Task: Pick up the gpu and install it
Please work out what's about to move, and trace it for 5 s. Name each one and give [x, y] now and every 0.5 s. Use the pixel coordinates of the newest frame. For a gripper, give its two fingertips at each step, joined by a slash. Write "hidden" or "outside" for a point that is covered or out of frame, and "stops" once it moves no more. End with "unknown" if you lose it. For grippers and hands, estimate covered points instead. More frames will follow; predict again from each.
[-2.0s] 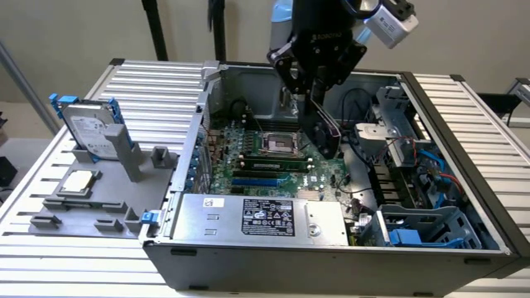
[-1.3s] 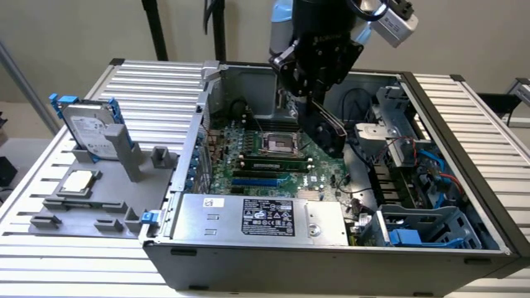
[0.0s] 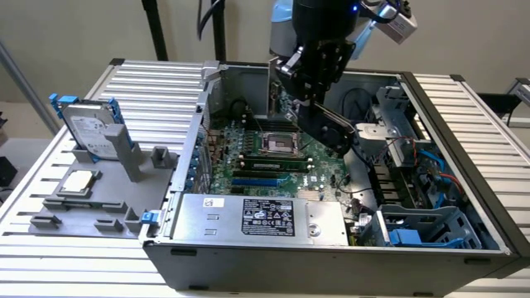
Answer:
black and green graphics card: [311, 122] [310, 121] [310, 121] [310, 120] [309, 119] [308, 120] [307, 122] [306, 123] [300, 124] [295, 126] [289, 129]
gripper: [314, 110]/[307, 115] [314, 110]/[308, 116] [314, 111]/[308, 116] [313, 111]/[309, 117] [313, 111]/[309, 118] [312, 113]/[309, 120] [311, 115]/[309, 122] [309, 116]/[308, 123] [303, 117]/[302, 124] [297, 118]/[296, 125] [290, 122]/[289, 129]

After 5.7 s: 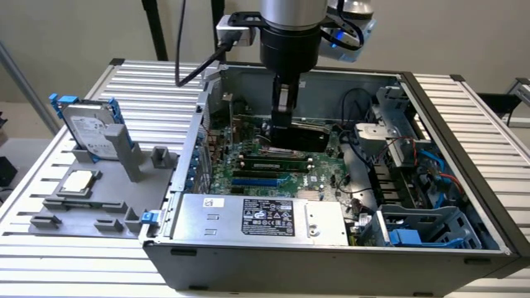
black and green graphics card: [280, 134] [274, 138] [268, 143] [264, 148] [262, 152] [260, 156] [258, 161] [256, 162] stops
gripper: [283, 128]/[282, 135] [277, 133]/[276, 140] [272, 137]/[271, 145] [269, 143]/[268, 150] [267, 149]/[266, 157] [265, 154]/[264, 162] [261, 157]/[261, 164] [260, 157]/[260, 165] stops

